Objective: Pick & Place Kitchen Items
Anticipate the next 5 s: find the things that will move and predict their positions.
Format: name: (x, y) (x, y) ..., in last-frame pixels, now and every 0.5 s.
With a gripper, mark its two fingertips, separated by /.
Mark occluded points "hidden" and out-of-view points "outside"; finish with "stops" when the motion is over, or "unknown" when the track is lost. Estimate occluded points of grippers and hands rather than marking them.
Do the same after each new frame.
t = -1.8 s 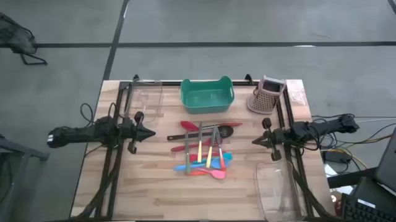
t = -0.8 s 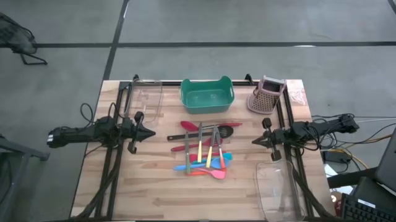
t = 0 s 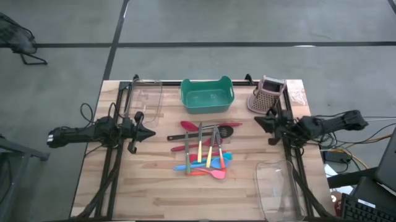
red-handled knife: (220, 149) (220, 149) (220, 149) (220, 149) (220, 149) (220, 149) (220, 148) (220, 147) (221, 146) (231, 156) (254, 174)
robot's right gripper: (253, 118)/(253, 118) (229, 134)/(229, 134) (219, 142)/(222, 139) (216, 149)/(222, 143) (217, 151)/(223, 146) (218, 152)/(223, 148) (218, 151)/(221, 149) (219, 150)/(220, 150) (219, 148)/(220, 148) (229, 159)/(230, 158) (257, 183)/(258, 183)

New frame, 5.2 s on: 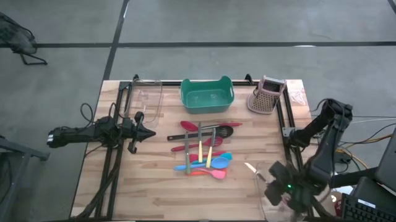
red-handled knife: (265, 181) (269, 187) (269, 190) (270, 192) stops
robot's right gripper: (268, 187)/(269, 186) (270, 191)/(271, 190) (269, 191)/(270, 190) (270, 192)/(272, 190) (257, 177)/(261, 174) (228, 148)/(232, 144) (215, 146)/(218, 144) (208, 154)/(214, 150) (206, 153)/(213, 149) (206, 155)/(211, 152) (208, 154)/(209, 153)

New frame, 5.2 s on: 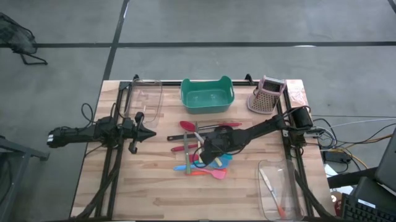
yellow-handled knife: (208, 149) (213, 154) (239, 160) (260, 174) (265, 183) (266, 190) (268, 195) stops
robot's right gripper: (208, 154)/(210, 153) (214, 160)/(215, 158) (241, 167)/(243, 165) (261, 183)/(262, 181) (265, 194)/(267, 192) (265, 196)/(268, 194) (264, 193)/(269, 190) (248, 170)/(252, 166) (221, 146)/(224, 144) (199, 138)/(200, 137) (195, 150)/(198, 147)

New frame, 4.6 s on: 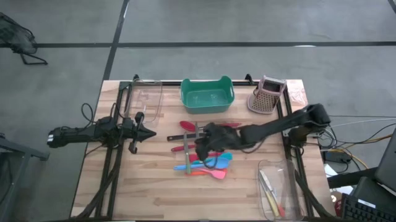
yellow-handled knife: (199, 143) (199, 143) (199, 143) (199, 143) (199, 143) (199, 143) (199, 143) (200, 143) (202, 143) (201, 144) (210, 150)
robot's right gripper: (195, 142)/(196, 141) (194, 151)/(197, 148) (196, 150)/(202, 146) (196, 152)/(203, 148) (197, 151)/(203, 148) (197, 151)/(201, 148) (198, 150)/(201, 149) (198, 151)/(202, 149) (200, 151)/(203, 149) (200, 151)/(201, 149) (207, 153)/(209, 152)

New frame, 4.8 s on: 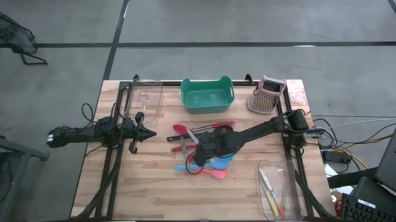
yellow-handled knife: (200, 145) (226, 159) (252, 172) (273, 184) (275, 187) (277, 190) stops
robot's right gripper: (202, 151)/(204, 150) (225, 159)/(226, 157) (259, 177)/(261, 176) (275, 191)/(277, 189) (275, 193)/(277, 191) (276, 193)/(279, 191) (270, 187)/(271, 187) (227, 171)/(227, 171) (200, 152)/(200, 152) (184, 151)/(186, 149) (177, 159)/(183, 153)

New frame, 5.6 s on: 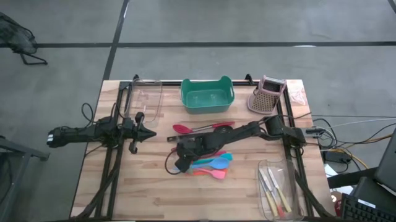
green-handled knife: (185, 155) (183, 156) (183, 156) (188, 155) (193, 155) (196, 154) hidden (244, 160) (255, 171) (265, 180) (271, 186)
robot's right gripper: (182, 163)/(188, 157) (183, 163)/(188, 157) (185, 161)/(187, 158) (186, 160)/(187, 158) (193, 156)/(194, 155) (204, 156)/(205, 155) (223, 152)/(224, 151) (243, 161)/(243, 160) (257, 177)/(257, 176) (272, 186)/(273, 185) (272, 191)/(273, 190)

